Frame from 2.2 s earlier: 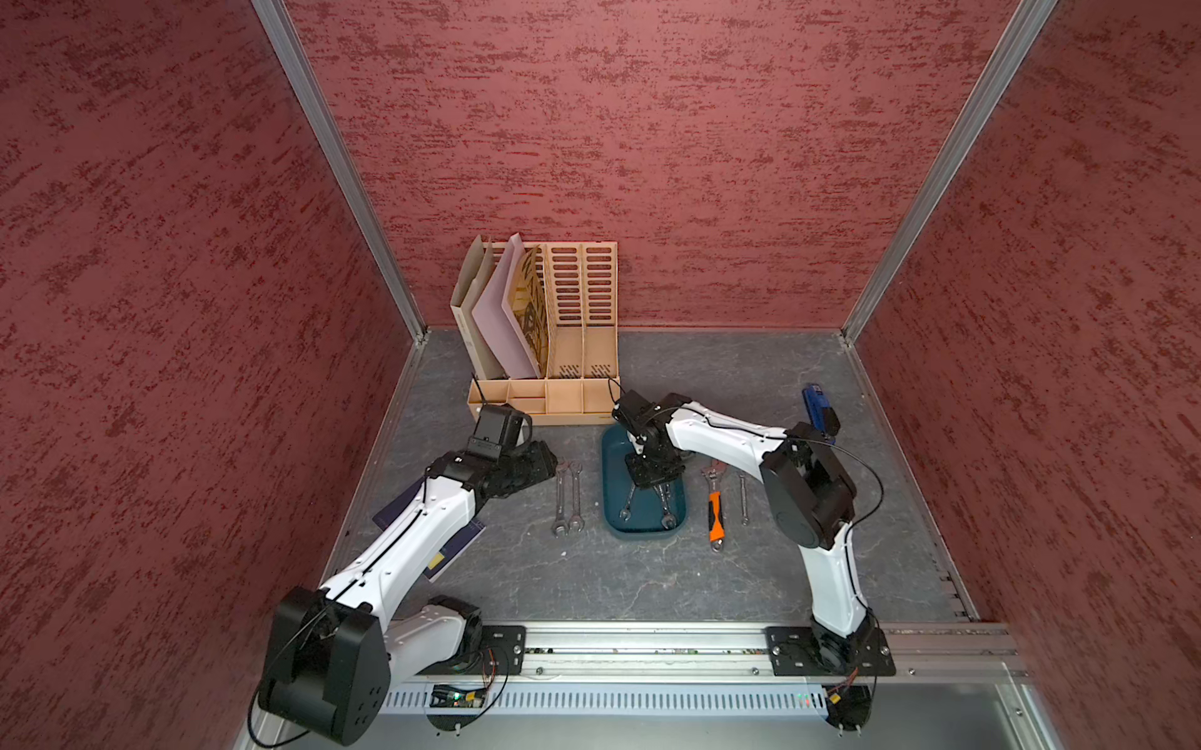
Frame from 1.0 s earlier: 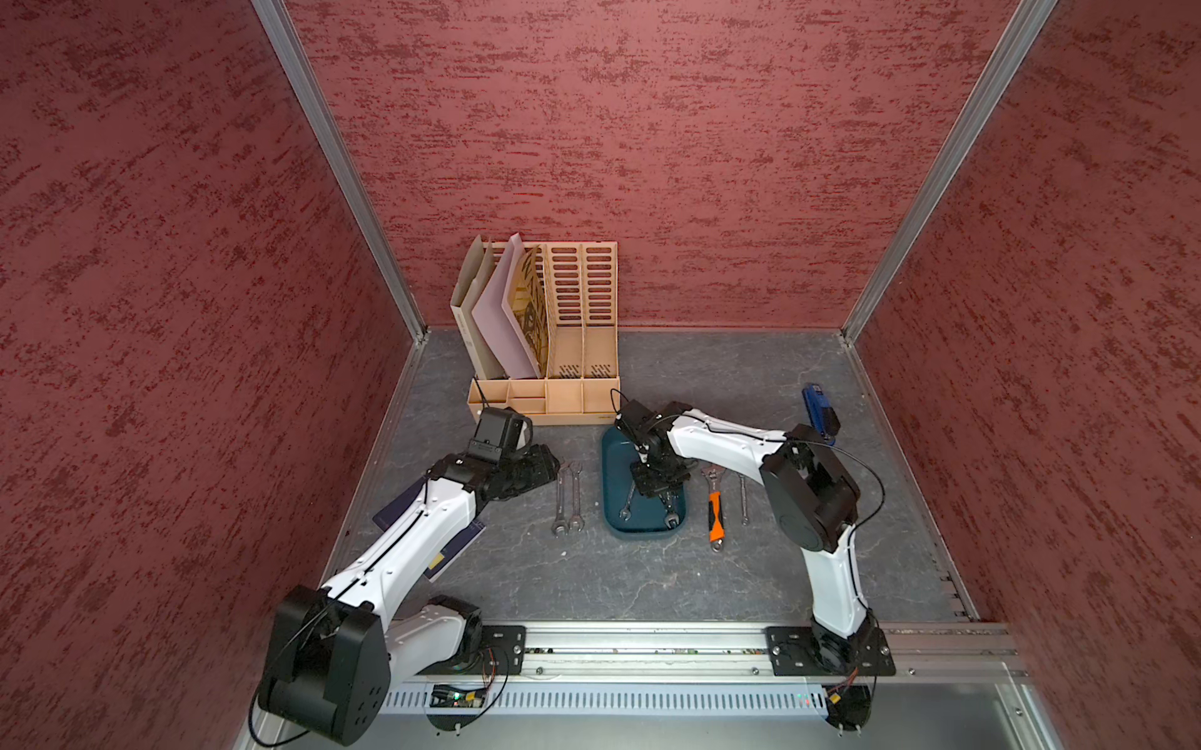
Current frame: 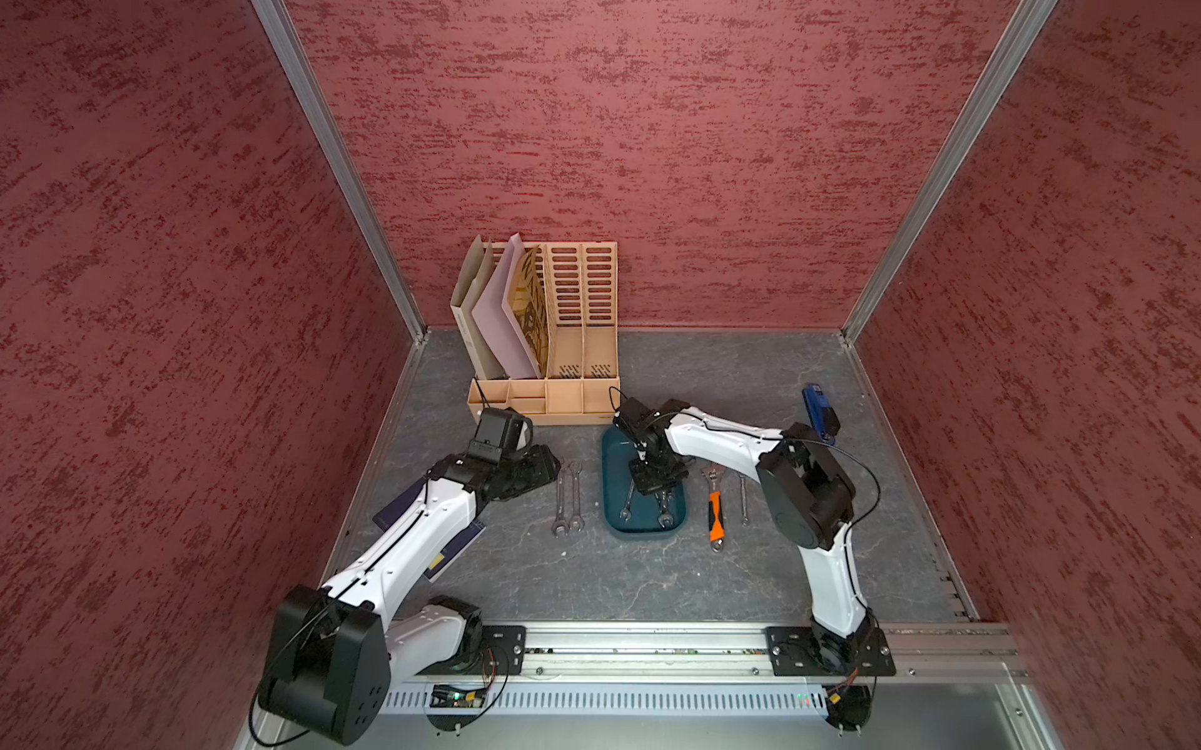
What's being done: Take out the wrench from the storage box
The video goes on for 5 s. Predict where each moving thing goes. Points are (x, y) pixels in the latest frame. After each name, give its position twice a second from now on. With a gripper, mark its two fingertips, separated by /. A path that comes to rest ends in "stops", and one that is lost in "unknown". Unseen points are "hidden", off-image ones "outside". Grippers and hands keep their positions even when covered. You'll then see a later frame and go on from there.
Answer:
medium silver wrench: (632, 495) (632, 495) (632, 495) (630, 495) (627, 493) (630, 492) (636, 487) (639, 484) (647, 470) (688, 452) (715, 462)
robot's right gripper: (653, 491)/(657, 489) (652, 487)/(655, 486) (649, 471)/(651, 470) (629, 477)/(640, 474) (628, 490)/(643, 487) (632, 487)/(643, 485) (634, 480)/(640, 478) (637, 477)/(641, 475) (641, 456)/(645, 454) (677, 432)/(682, 431) (738, 462)/(743, 462)

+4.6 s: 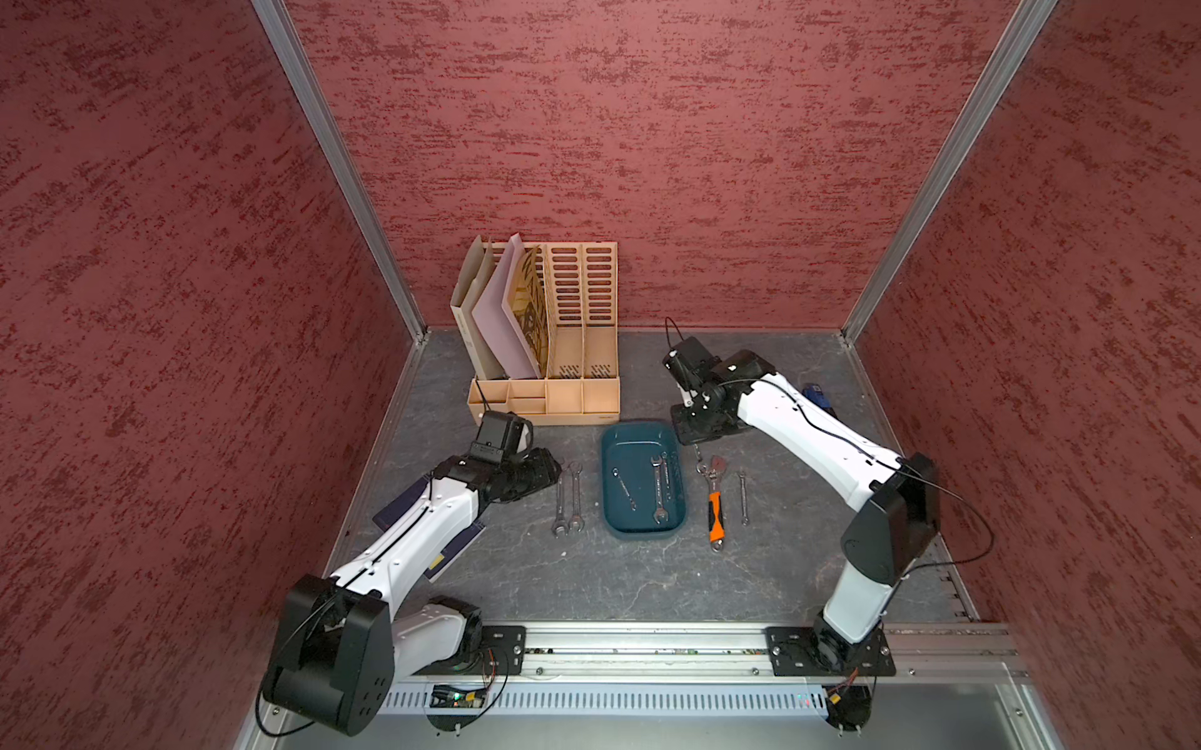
medium silver wrench: (698, 448) (719, 465) (740, 483) (753, 493) stops
robot's left gripper: (540, 479)/(560, 470) (540, 478)/(561, 469) (541, 478)/(561, 469) (545, 480)/(566, 470) (575, 456)/(599, 451) (618, 458)/(644, 456) (633, 473)/(657, 471) (644, 477)/(667, 477) (643, 484)/(661, 484) stops
robot's right gripper: (692, 434)/(697, 433) (745, 471)/(750, 470) (749, 483)/(754, 483) (749, 487)/(757, 487) (739, 476)/(759, 477) (732, 464)/(752, 466) stops

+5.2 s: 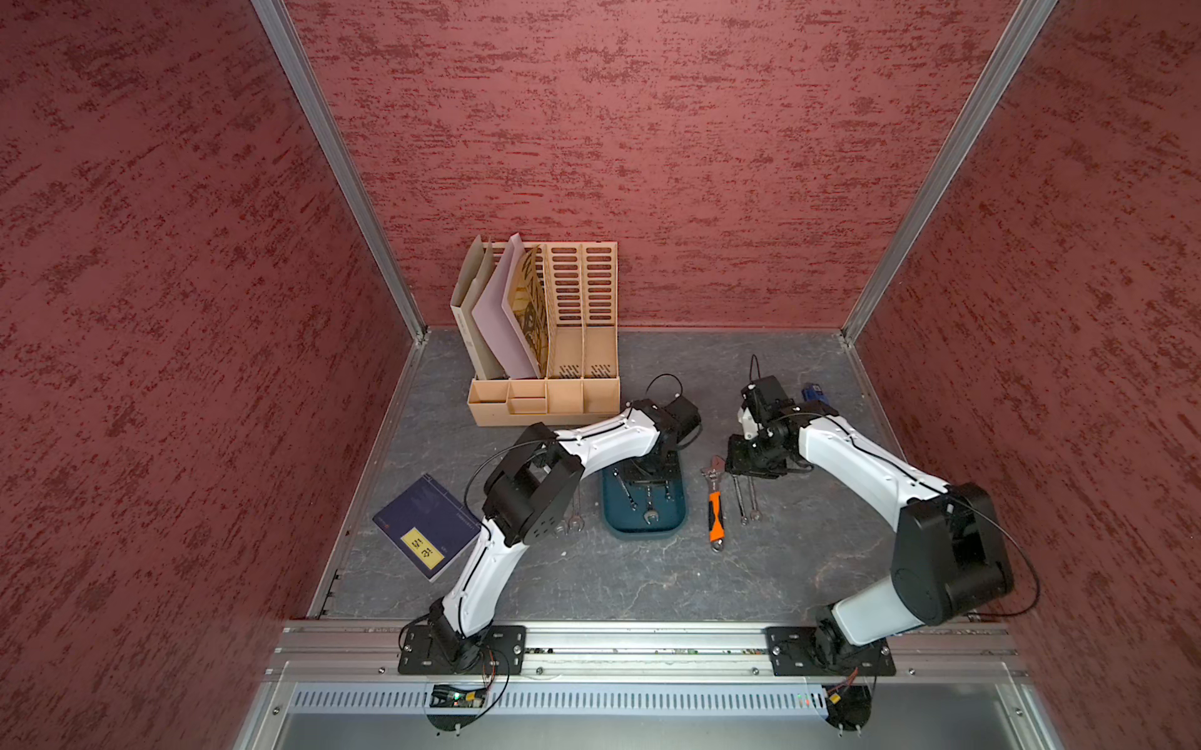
large silver wrench: (649, 489) (646, 484) (632, 469) (591, 462) (547, 480) (540, 495) stops
robot's left gripper: (646, 484)/(652, 484) (643, 481)/(648, 481) (633, 463)/(638, 463) (587, 441)/(593, 440) (543, 479)/(548, 478) (539, 486)/(544, 485) (539, 484)/(544, 484) (531, 484)/(547, 482) (528, 459)/(549, 454) stops
robot's right gripper: (727, 468)/(746, 471) (727, 468)/(747, 470) (728, 469)/(748, 472) (730, 465)/(750, 468) (723, 460)/(743, 462) (695, 456)/(714, 456) (649, 481)/(668, 479) (627, 502)/(645, 498) (621, 503)/(639, 497) (613, 498)/(631, 491) (616, 492)/(630, 488)

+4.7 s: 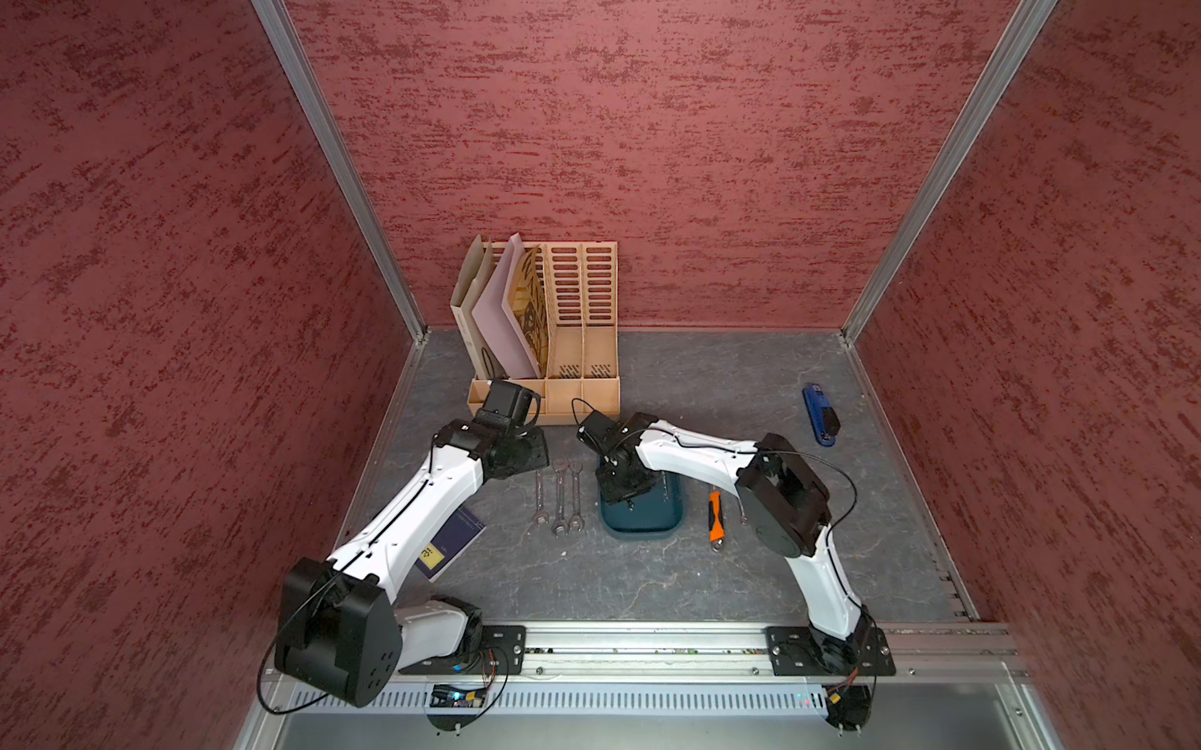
small silver wrench: (625, 487) (625, 487) (627, 487) (635, 487) (645, 481) (668, 468) (724, 478) (739, 497) (736, 504) stops
robot's right gripper: (614, 497)/(631, 491) (620, 489)/(628, 486) (623, 487)/(626, 486) (632, 486)/(635, 485) (644, 476)/(644, 476) (663, 455)/(664, 454) (724, 460)/(725, 460) (737, 484)/(738, 484) (733, 500)/(742, 501) stops

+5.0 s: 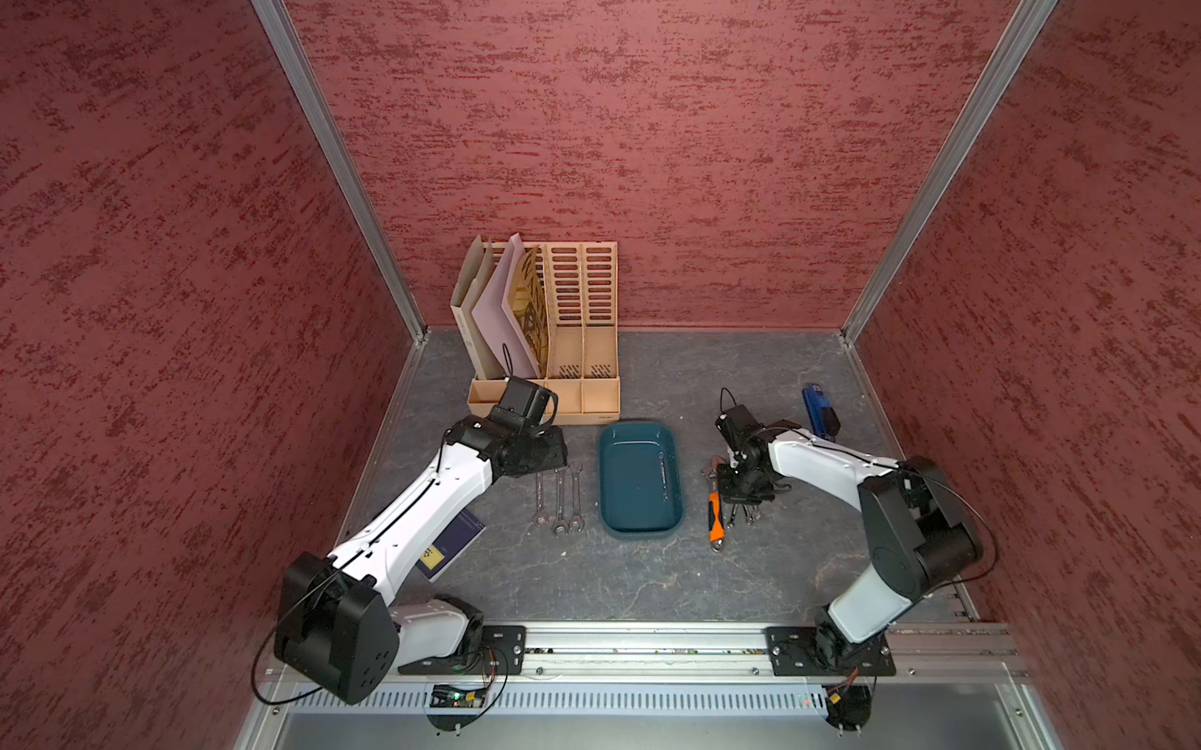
robot's left gripper: (543, 457)/(566, 452) (546, 458)/(568, 453) (570, 454)/(593, 451) (584, 446)/(607, 443) (600, 439)/(623, 437) (633, 449)/(655, 448) (642, 474)/(664, 474) (641, 476)/(664, 477) (635, 475)/(652, 475) (643, 478)/(659, 478) (644, 479)/(654, 479)
robot's right gripper: (727, 501)/(736, 501) (725, 499)/(735, 499) (725, 499)/(737, 500) (728, 499)/(732, 499) (726, 484)/(741, 485) (729, 476)/(744, 478) (728, 482)/(743, 484) stops

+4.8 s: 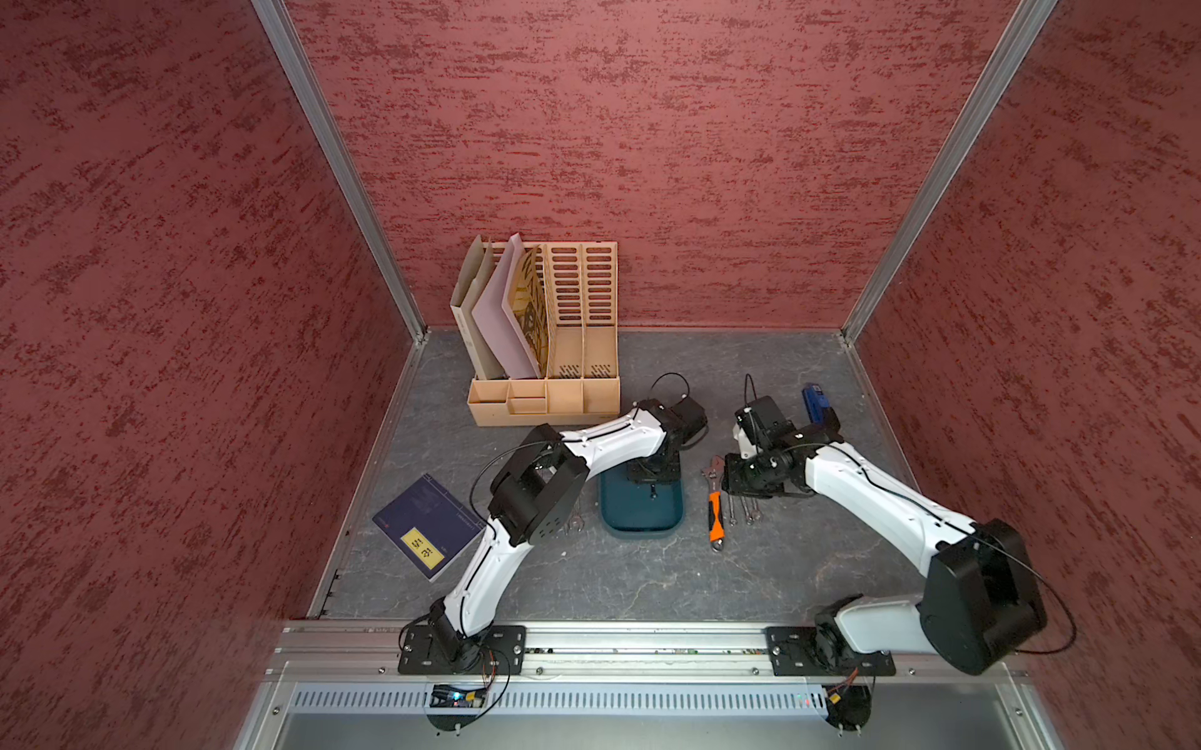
small silver wrench: (653, 478) (650, 476) (646, 475) (644, 474) (641, 473) (640, 472) (639, 471) (634, 462) (628, 454) (603, 453) (587, 476)
robot's left gripper: (643, 480)/(656, 480) (644, 478)/(648, 478) (644, 477)/(647, 477) (640, 471)/(643, 471) (633, 467)/(646, 468) (637, 468)/(645, 468) (637, 468)/(642, 469) (634, 469)/(638, 470) (632, 445)/(636, 446) (583, 439)/(588, 439) (586, 468)/(590, 468)

